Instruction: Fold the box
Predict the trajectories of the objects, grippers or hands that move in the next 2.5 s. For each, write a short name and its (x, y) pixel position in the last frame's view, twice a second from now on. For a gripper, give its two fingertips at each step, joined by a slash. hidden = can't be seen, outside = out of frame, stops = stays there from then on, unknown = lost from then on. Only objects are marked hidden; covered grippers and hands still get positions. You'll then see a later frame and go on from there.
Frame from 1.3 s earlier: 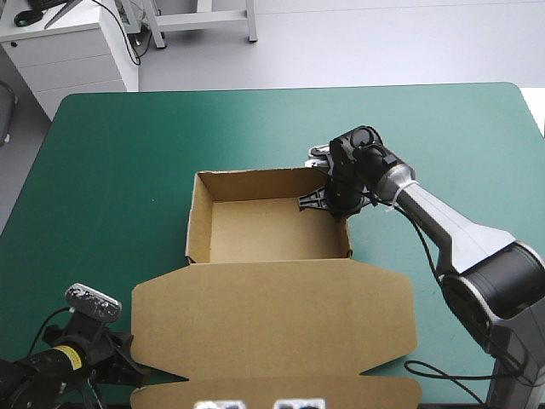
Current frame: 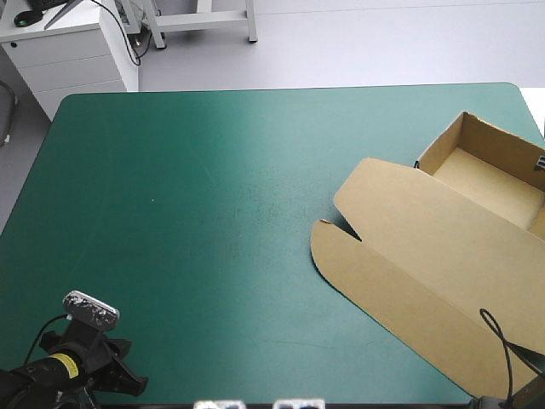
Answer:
right gripper: outside outside outside (479, 317)/(483, 313) (468, 332)/(472, 328) (468, 331)/(472, 327)

